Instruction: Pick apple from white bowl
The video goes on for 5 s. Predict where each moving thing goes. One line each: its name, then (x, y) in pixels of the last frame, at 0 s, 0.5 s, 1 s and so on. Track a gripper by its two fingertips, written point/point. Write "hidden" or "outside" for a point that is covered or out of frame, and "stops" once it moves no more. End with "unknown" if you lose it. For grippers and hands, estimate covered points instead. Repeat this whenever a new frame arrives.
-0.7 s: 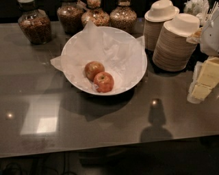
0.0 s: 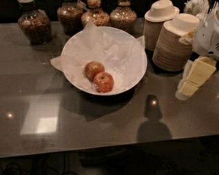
robot gripper with yellow fingers: (180, 97)/(180, 40) (166, 90)/(164, 34) (152, 84)/(149, 29) (136, 78)/(133, 24) (122, 75)/(120, 26) (114, 72)/(113, 30) (112, 76)/(110, 36) (108, 79)/(107, 42) (106, 81)/(105, 48) (105, 83)/(104, 54) (103, 87)/(103, 59)

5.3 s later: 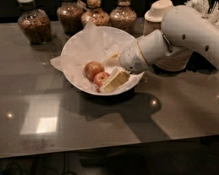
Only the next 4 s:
red apple with sticker: (104, 82) (104, 82) (103, 83) (103, 83) (104, 82) (104, 82) (103, 82) (98, 70) (96, 56)
robot gripper with yellow fingers: (102, 90)/(103, 64) (101, 91)/(104, 66) (102, 92)/(105, 68) (103, 92)/(105, 71) (104, 92)/(105, 74) (104, 92)/(104, 75) (104, 92)/(104, 75) (99, 81)/(101, 61) (97, 68)/(100, 47)

